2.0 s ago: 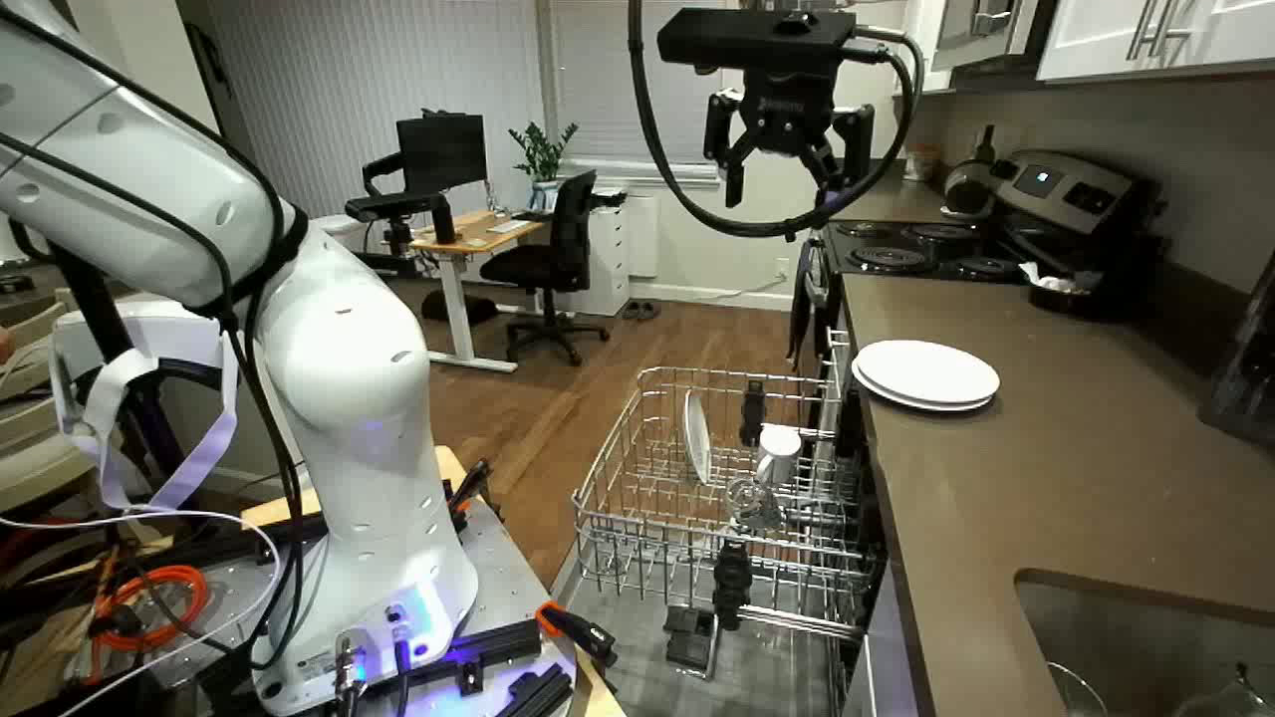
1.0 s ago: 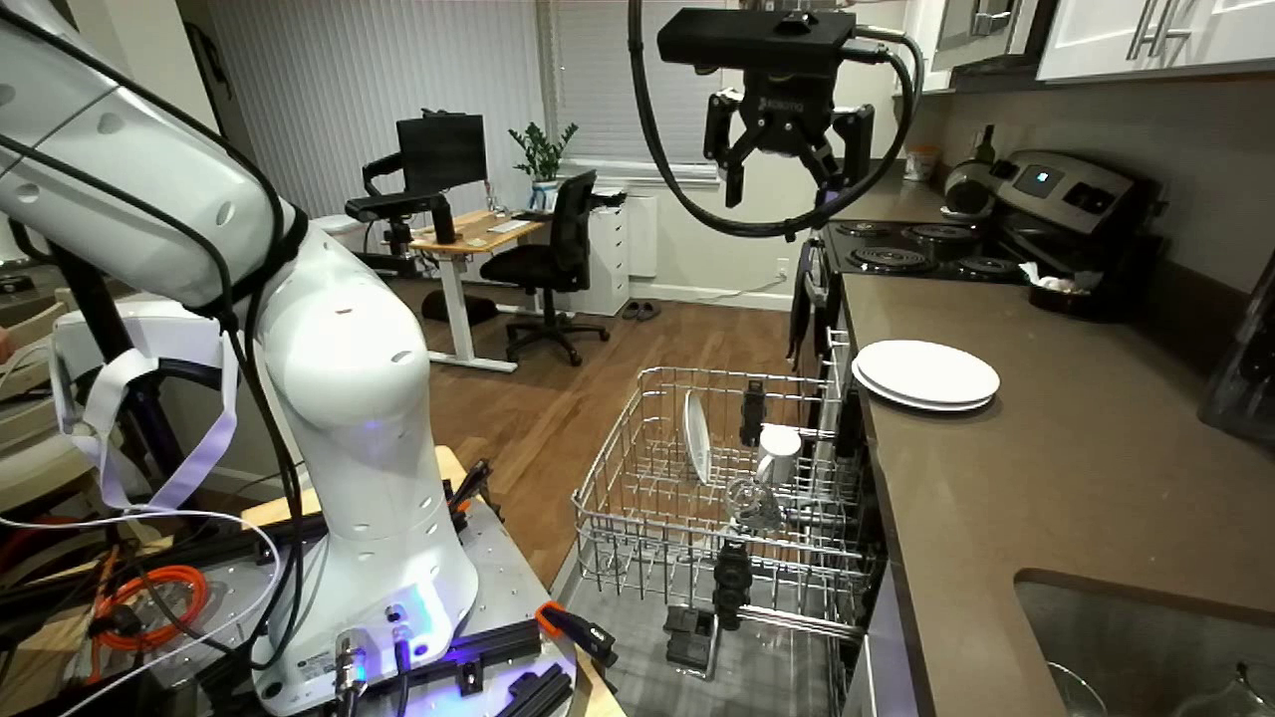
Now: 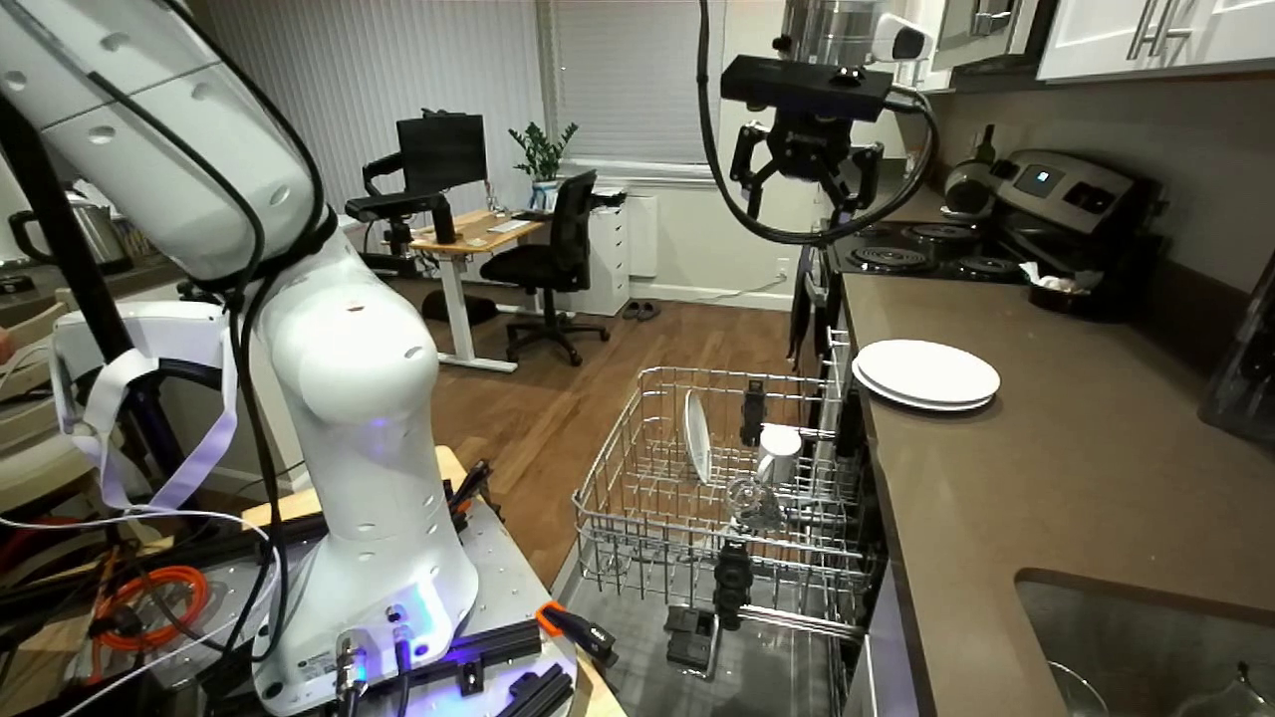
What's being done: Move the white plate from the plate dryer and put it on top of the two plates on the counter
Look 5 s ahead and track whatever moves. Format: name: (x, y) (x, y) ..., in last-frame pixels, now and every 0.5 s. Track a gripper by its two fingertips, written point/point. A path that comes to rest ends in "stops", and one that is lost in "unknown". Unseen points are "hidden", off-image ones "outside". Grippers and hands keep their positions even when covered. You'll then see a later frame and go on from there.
gripper: (828, 243)/(756, 225) (839, 257)/(774, 243) (819, 264)/(761, 255) (793, 300)/(740, 291) (794, 307)/(743, 299) (790, 321)/(742, 315) (757, 347)/(713, 340) (739, 386)/(698, 378) (740, 399)/(700, 390) (738, 399)/(698, 388) (729, 397)/(690, 385)

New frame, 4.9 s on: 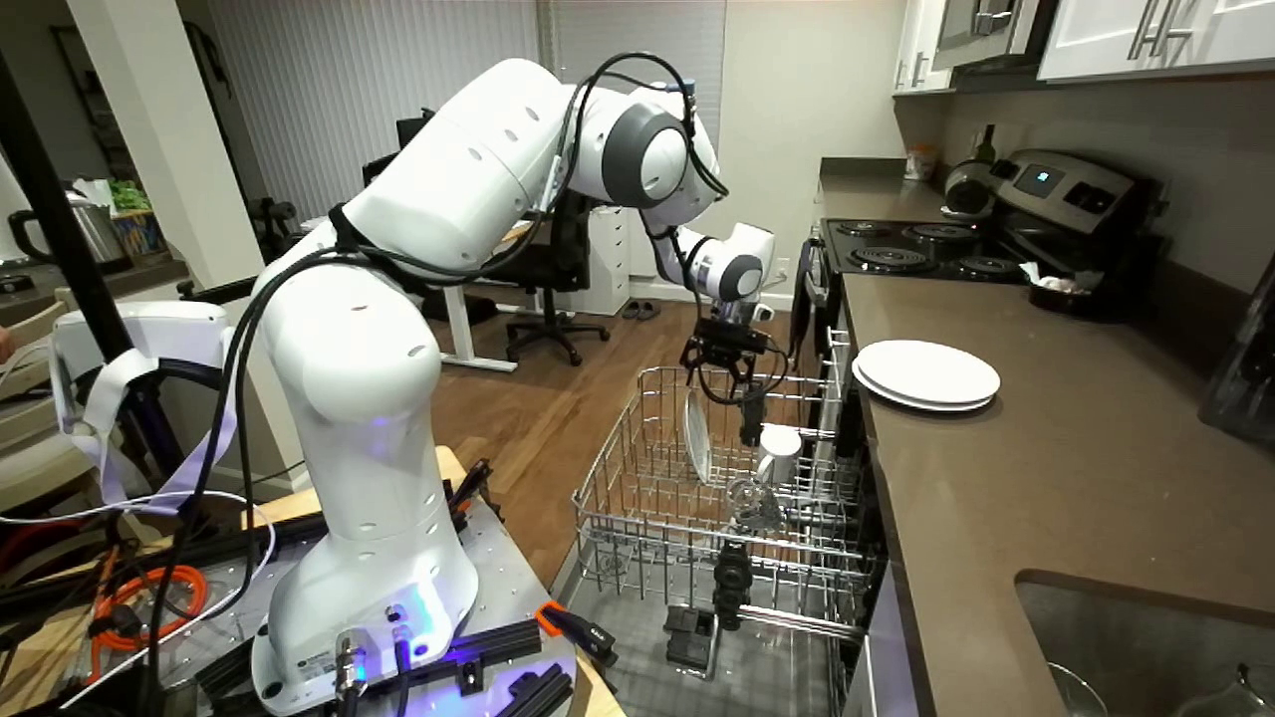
gripper: (729, 397)/(690, 386) (727, 400)/(688, 389) (721, 414)/(683, 402) (710, 416)/(690, 410) (705, 413)/(698, 411) (713, 414)/(690, 407) (713, 414)/(690, 407) (720, 413)/(683, 401) (710, 414)/(690, 408) (702, 411)/(696, 409) (702, 405)/(696, 403)

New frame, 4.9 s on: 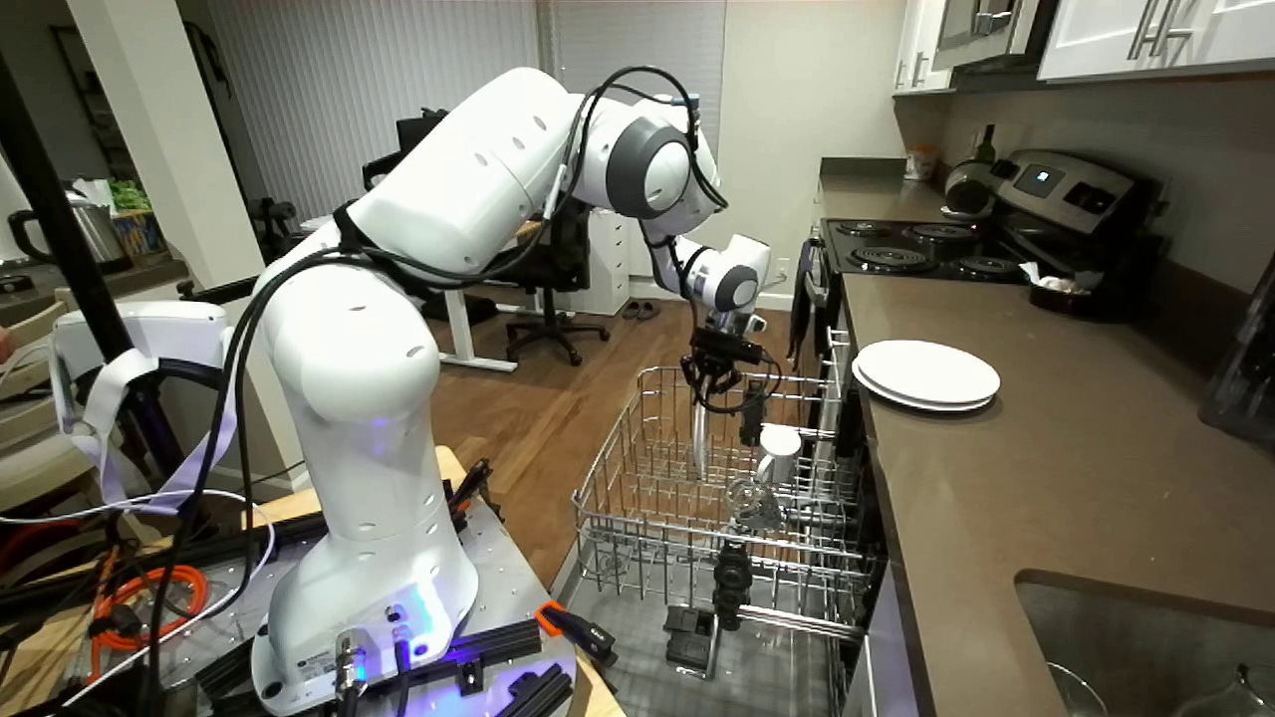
gripper: (702, 407)/(696, 405) (702, 392)/(695, 391) (692, 373)/(685, 372) (693, 371)/(675, 367) (709, 377)/(672, 368) (718, 389)/(678, 378) (725, 396)/(685, 384) (726, 403)/(687, 390) (726, 406)/(687, 393) (723, 411)/(685, 397) (713, 415)/(687, 404)

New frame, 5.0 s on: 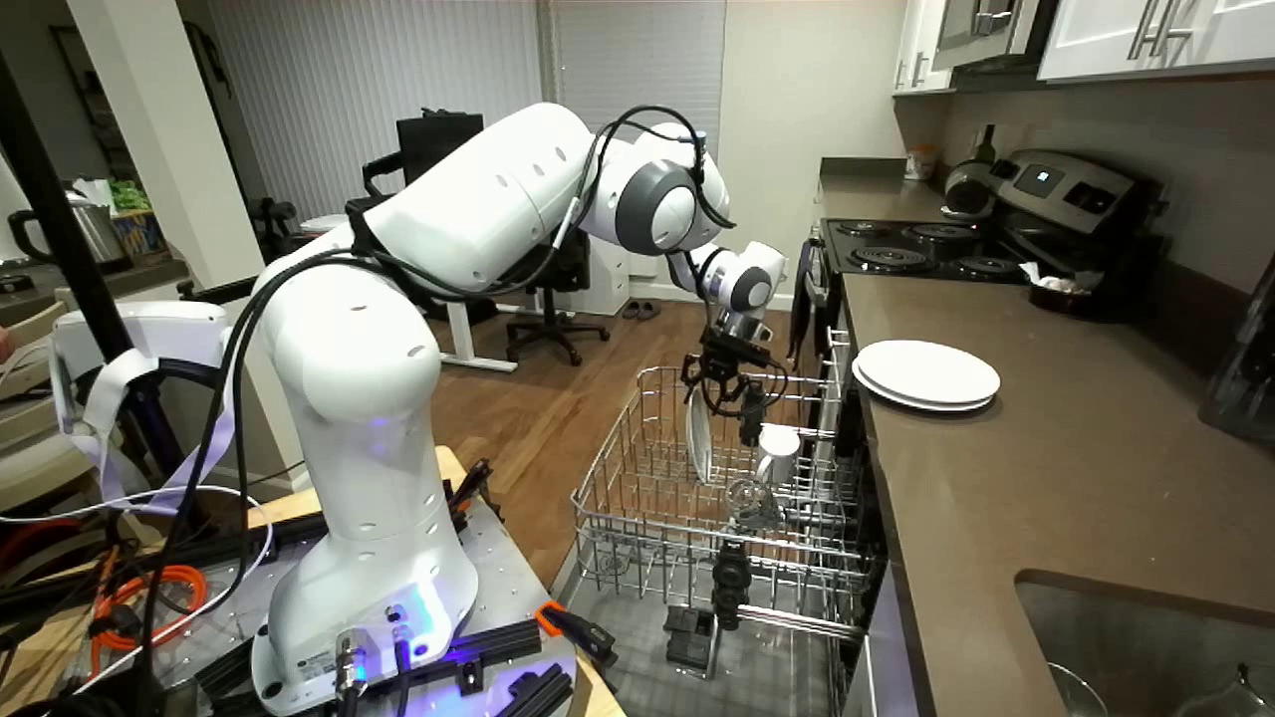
white plate: (699, 436) (701, 436) (703, 436) (703, 436) (704, 435) (704, 432) (705, 430) (709, 417) (712, 403) (715, 392) (713, 385)
gripper: (713, 415)/(687, 404) (703, 412)/(695, 409) (704, 411)/(698, 408) (704, 411)/(698, 408) (704, 411)/(698, 408) (704, 411)/(699, 408) (709, 403)/(704, 401) (715, 387)/(710, 385) (719, 374)/(713, 372) (721, 363)/(716, 361) (714, 351)/(709, 349)

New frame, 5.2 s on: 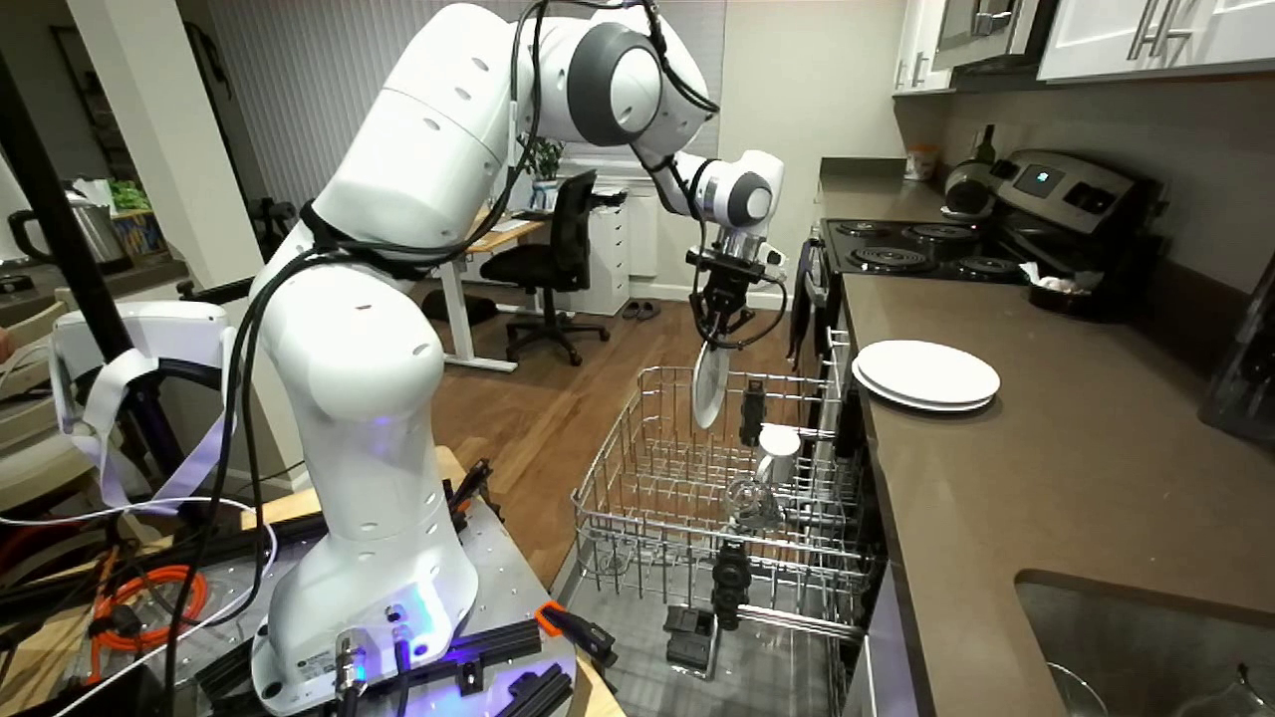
white plate: (709, 382) (709, 384) (716, 360) (723, 333) (731, 289) (740, 271) (760, 264) (788, 268) (821, 283) (871, 298) (906, 309)
gripper: (712, 351)/(707, 349) (712, 352)/(707, 350) (713, 350)/(708, 348) (723, 310)/(717, 308) (726, 255)/(720, 255) (727, 232)/(721, 232) (745, 234)/(739, 236) (768, 232)/(762, 235) (803, 255)/(797, 257) (851, 269)/(845, 271) (882, 282)/(876, 284)

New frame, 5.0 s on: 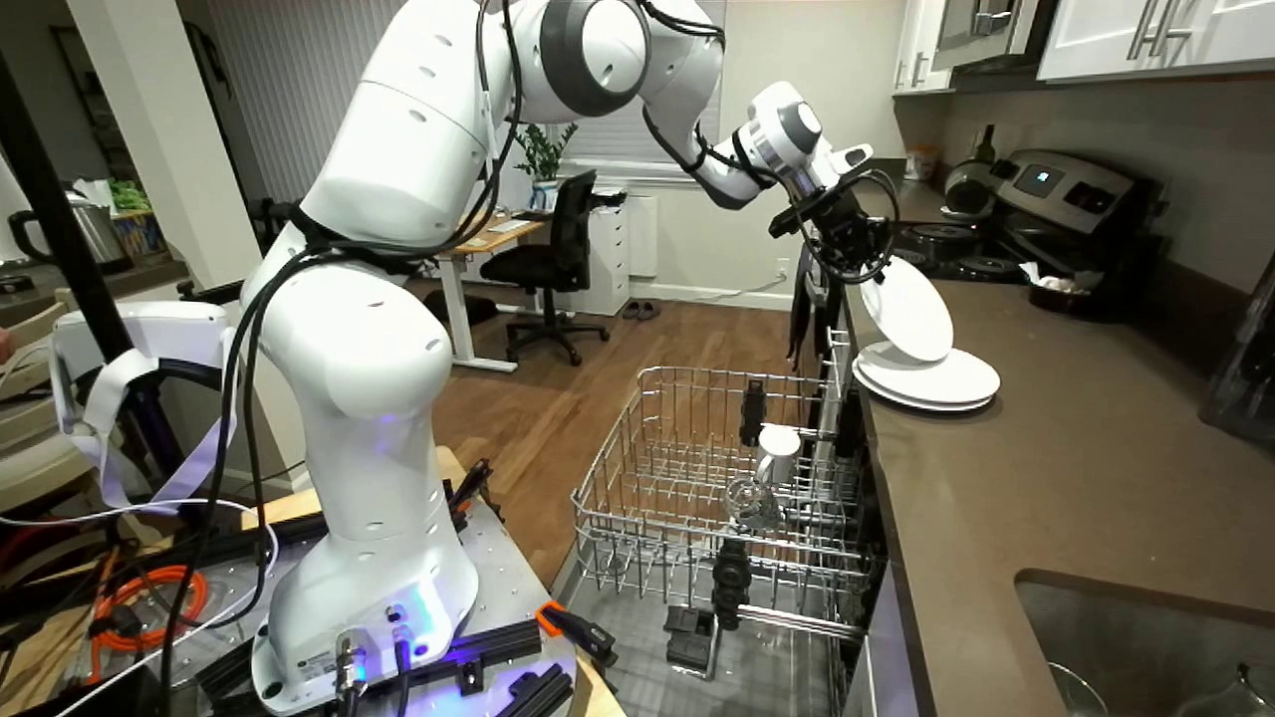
white plate: (906, 309) (916, 309) (921, 330) (928, 346) (937, 349) (936, 351) stops
gripper: (882, 282)/(876, 284) (891, 282)/(886, 285) (890, 301)/(885, 304) (900, 321)/(895, 324) (906, 322)/(901, 325) (906, 325)/(901, 329) (894, 329)/(890, 333) (897, 336)/(893, 341) (902, 335)/(894, 343) (910, 326)/(895, 342) (914, 328)/(899, 342)

